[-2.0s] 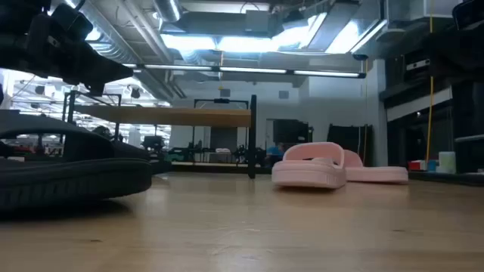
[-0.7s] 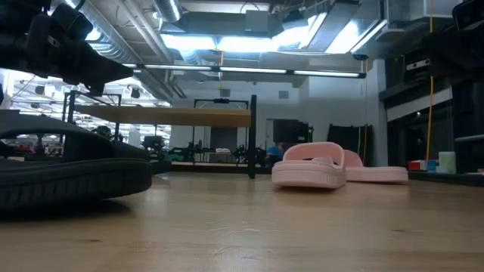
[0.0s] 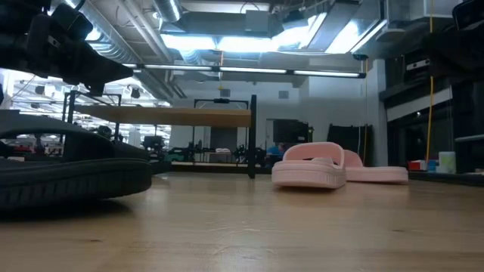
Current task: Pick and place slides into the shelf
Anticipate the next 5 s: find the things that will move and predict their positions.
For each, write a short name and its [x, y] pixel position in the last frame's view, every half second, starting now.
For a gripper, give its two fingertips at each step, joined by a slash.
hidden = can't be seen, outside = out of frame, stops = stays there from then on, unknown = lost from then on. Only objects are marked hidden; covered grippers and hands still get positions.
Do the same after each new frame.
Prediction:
robot's left gripper: [131, 73]/[131, 73] [131, 73]/[131, 73] [131, 73]/[131, 73] [131, 73]/[131, 73] [131, 73]/[131, 73] [132, 74]/[132, 74] [121, 65]/[121, 65] [130, 79]/[130, 79] [132, 90]/[132, 90] [132, 88]/[132, 88] [135, 78]/[135, 78]

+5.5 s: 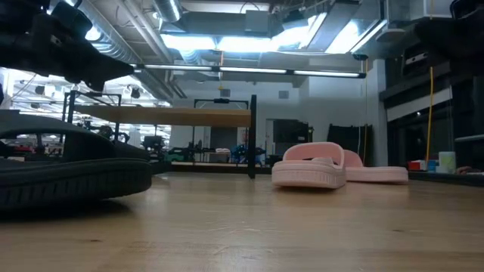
robot's left gripper: [132, 70]/[132, 70] [121, 54]/[121, 54] [120, 50]/[120, 50] [124, 56]/[124, 56] [124, 56]/[124, 56] [124, 59]/[124, 59] [126, 60]/[126, 60] [126, 60]/[126, 60] [125, 65]/[125, 65] [124, 70]/[124, 70] [124, 70]/[124, 70]
robot's right gripper: [417, 24]/[415, 24] [403, 29]/[402, 30] [405, 34]/[405, 34] [391, 27]/[391, 27] [359, 40]/[359, 40] [348, 102]/[348, 102] [343, 103]/[343, 103] [341, 120]/[341, 120] [339, 135]/[338, 133] [339, 137]/[334, 133] [340, 153]/[334, 147]

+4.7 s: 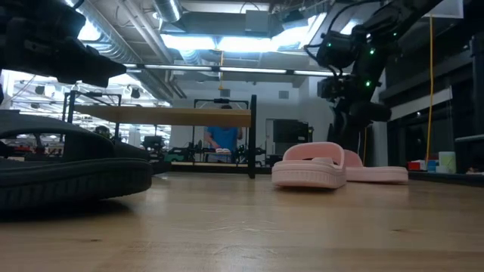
pink slide sandal: [360, 168] [360, 168] [360, 168] [360, 168] [359, 168] [357, 168] [352, 161] [341, 143] [332, 118] [333, 97] [320, 78]
robot's right gripper: [341, 146]/[335, 141] [338, 152]/[333, 146] [342, 154]/[338, 148] [341, 153]/[337, 148] [339, 153]/[336, 149] [338, 151]/[338, 151] [341, 148]/[341, 148] [329, 124]/[329, 124] [323, 98]/[323, 98] [323, 77]/[323, 77] [318, 68]/[318, 68]

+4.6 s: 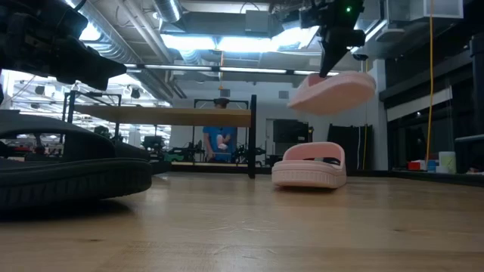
pink slide sandal: [332, 94] [318, 74] [293, 63] [266, 68] [251, 74] [239, 73] [228, 77] [225, 86] [231, 93] [233, 96] [233, 97]
robot's right gripper: [321, 74]/[321, 74] [315, 62]/[315, 62] [289, 47]/[289, 47] [257, 49]/[257, 49] [252, 59]/[252, 59] [240, 51]/[240, 51] [234, 55]/[234, 55] [233, 75]/[233, 75] [238, 79]/[238, 79] [238, 85]/[238, 85] [236, 91]/[236, 91]

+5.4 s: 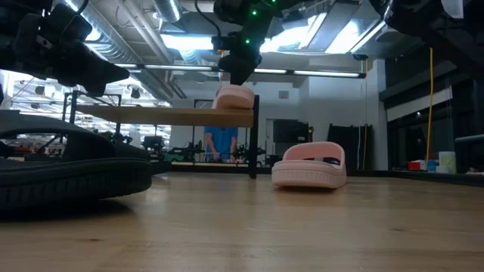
robot's right gripper: [234, 92]/[234, 92] [232, 92]/[232, 91] [229, 93]/[231, 91] [229, 93]/[230, 91] [226, 90]/[227, 89] [229, 90]/[230, 89] [229, 91]/[230, 89] [223, 90]/[223, 90] [207, 84]/[207, 84] [199, 89]/[199, 89] [208, 96]/[208, 96]

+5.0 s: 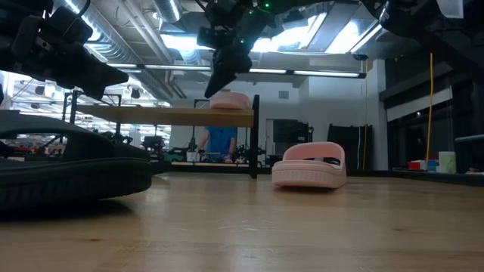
robot's left gripper: [126, 78]/[126, 78] [126, 78]/[126, 78] [126, 80]/[126, 80] [126, 79]/[126, 79] [125, 70]/[125, 70] [125, 69]/[125, 69] [126, 68]/[126, 68] [128, 70]/[128, 70] stops
robot's right gripper: [208, 96]/[208, 96] [209, 96]/[209, 96] [198, 63]/[198, 63] [238, 20]/[238, 20] [254, 38]/[254, 38] [249, 67]/[249, 67] [297, 48]/[297, 48] [332, 62]/[332, 62] [341, 72]/[341, 72] [344, 70]/[344, 70] [332, 103]/[332, 103]

